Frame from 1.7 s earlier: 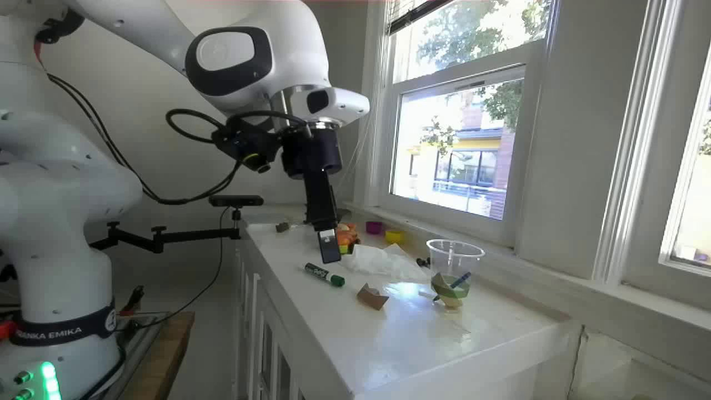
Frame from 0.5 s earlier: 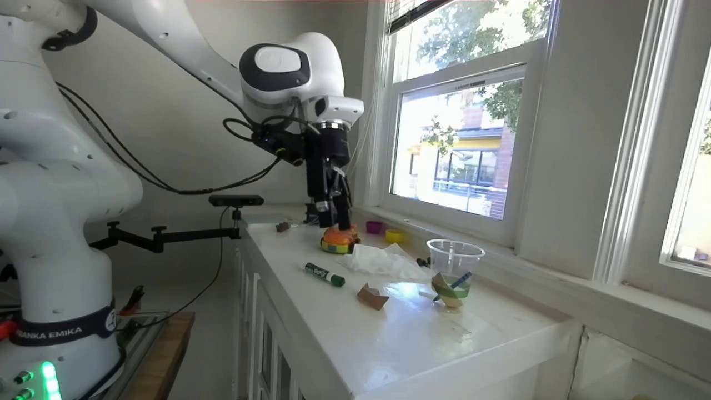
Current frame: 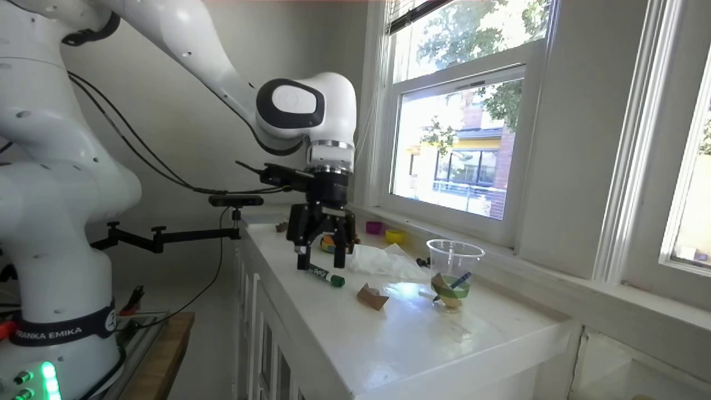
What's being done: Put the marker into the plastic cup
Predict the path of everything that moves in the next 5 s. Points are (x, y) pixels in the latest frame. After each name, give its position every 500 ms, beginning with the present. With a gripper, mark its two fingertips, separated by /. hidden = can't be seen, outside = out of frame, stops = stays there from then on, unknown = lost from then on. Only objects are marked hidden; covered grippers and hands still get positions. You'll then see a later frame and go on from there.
gripper: (304, 269)/(338, 268) (329, 272)/(364, 263) (336, 268)/(366, 254) (331, 254)/(359, 244) (319, 254)/(347, 247) (320, 262)/(347, 256) (326, 277)/(352, 267) (325, 281)/(351, 270) (320, 285)/(344, 275) (329, 286)/(338, 282) (333, 284)/(339, 281)

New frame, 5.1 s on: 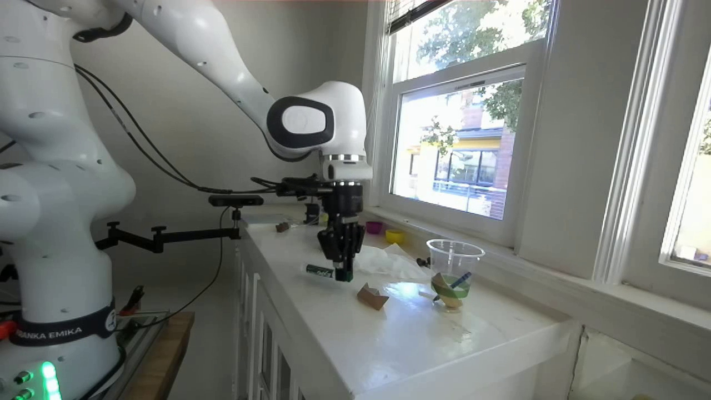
green marker: (325, 272) (382, 232) (427, 202) (456, 187) (469, 184) (440, 210) (428, 221) (443, 211) (457, 222) (469, 243) (462, 252)
gripper: (341, 281)/(346, 278) (410, 213)/(411, 214) (454, 195)/(452, 200) (487, 173)/(484, 181) (485, 155)/(485, 163) (448, 177)/(452, 184) (441, 199)/(444, 204) (455, 185)/(458, 189) (472, 195)/(474, 199) (484, 224)/(485, 226) (485, 226)/(485, 229)

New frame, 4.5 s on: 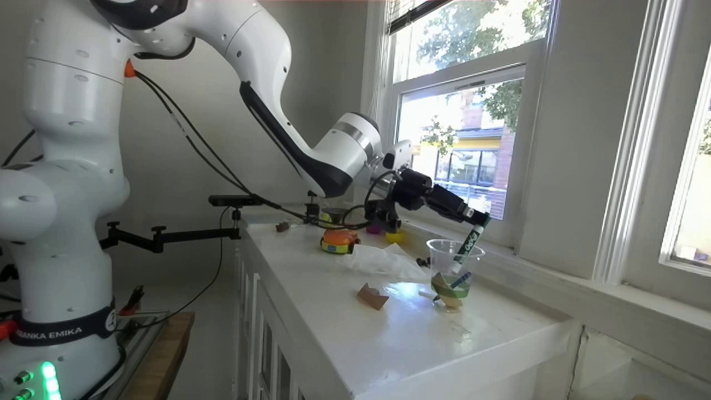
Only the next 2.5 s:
green marker: (470, 242) (463, 251) (456, 261) (451, 267) stops
gripper: (484, 221)/(485, 223) (485, 228)/(485, 231) (477, 200)/(481, 209) (445, 199)/(449, 202) (407, 202)/(409, 197) (378, 213)/(380, 205)

